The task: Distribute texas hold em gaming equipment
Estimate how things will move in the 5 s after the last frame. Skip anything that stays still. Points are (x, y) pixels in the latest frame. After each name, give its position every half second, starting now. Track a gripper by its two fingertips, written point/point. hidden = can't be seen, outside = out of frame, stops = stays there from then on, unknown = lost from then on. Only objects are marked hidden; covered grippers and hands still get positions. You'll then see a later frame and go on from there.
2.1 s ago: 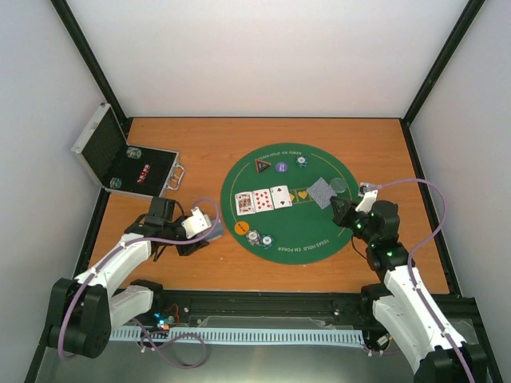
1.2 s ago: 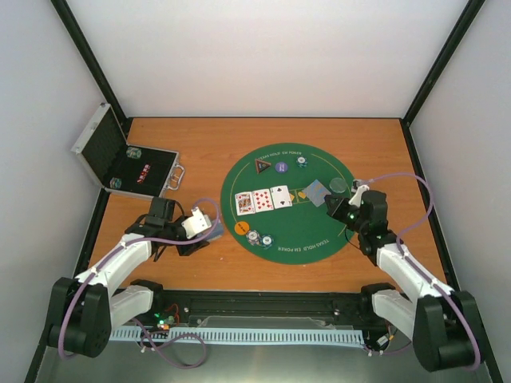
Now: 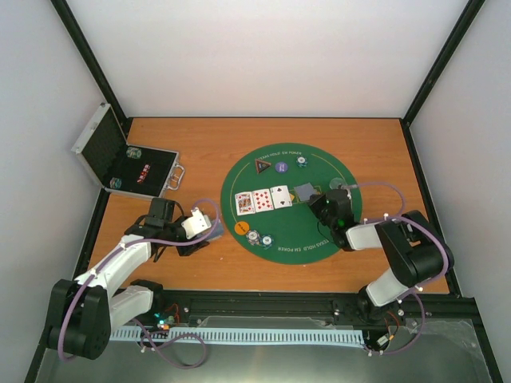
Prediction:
blue-backed playing card: (210, 229) (210, 229) (210, 229) (210, 228) (210, 228) (210, 221) (210, 220) (211, 220) (217, 214) (253, 196) (314, 181)
deck of blue-backed cards: (208, 231) (208, 231) (208, 231) (208, 231) (208, 229) (209, 222) stops
robot's left gripper: (201, 229)/(207, 243) (201, 229)/(207, 243) (201, 229)/(207, 243) (201, 228)/(207, 243) (201, 228)/(207, 243) (200, 214)/(206, 230) (201, 217)/(206, 233) stops
robot's right gripper: (311, 196)/(311, 196) (309, 197)/(309, 197) (305, 199)/(305, 199) (303, 195)/(306, 201) (299, 177)/(317, 191) (236, 203)/(252, 188) (213, 214)/(220, 205) (216, 213)/(217, 212) (221, 210)/(221, 209) (265, 176)/(266, 176) (324, 179)/(324, 179)

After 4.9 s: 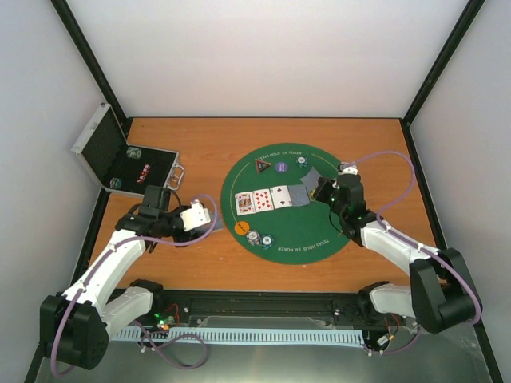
blue-backed playing card: (313, 180) (318, 187) (317, 191) (316, 192) (321, 193) (320, 193) stops
deck of blue-backed cards: (208, 223) (208, 225) (208, 226) (208, 226) (208, 226) (208, 226) (208, 226) (207, 228) (206, 234) (203, 240) (202, 241)
robot's left gripper: (203, 219)/(207, 235) (202, 221)/(207, 237) (202, 221)/(207, 238) (202, 221)/(207, 238) (202, 221)/(207, 238) (202, 222)/(207, 238) (202, 222)/(207, 238) (202, 222)/(207, 238) (201, 229)/(206, 245) (198, 235)/(203, 251) (197, 232)/(205, 258)
robot's right gripper: (320, 179)/(321, 179) (327, 185)/(327, 185) (326, 192)/(326, 193) (326, 196)/(326, 196) (331, 197)/(331, 197) (328, 199)/(328, 199) (325, 197)/(327, 199) (323, 197)/(326, 202) (325, 186)/(342, 200) (341, 178)/(371, 186) (340, 179)/(372, 184)

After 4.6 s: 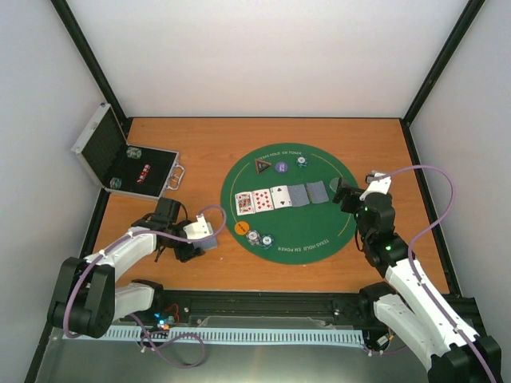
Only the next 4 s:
robot's left gripper: (197, 235)/(203, 253) (199, 229)/(207, 256) (194, 182)/(212, 207) (159, 187)/(186, 195) (153, 176)/(181, 181) (155, 175)/(183, 182) (155, 177)/(183, 185) (155, 179)/(183, 187) (149, 182)/(178, 189)
robot's right gripper: (341, 178)/(373, 185) (340, 179)/(372, 183) (356, 173)/(387, 179) (357, 186)/(386, 193) (353, 181)/(382, 183) (344, 181)/(373, 180) stops

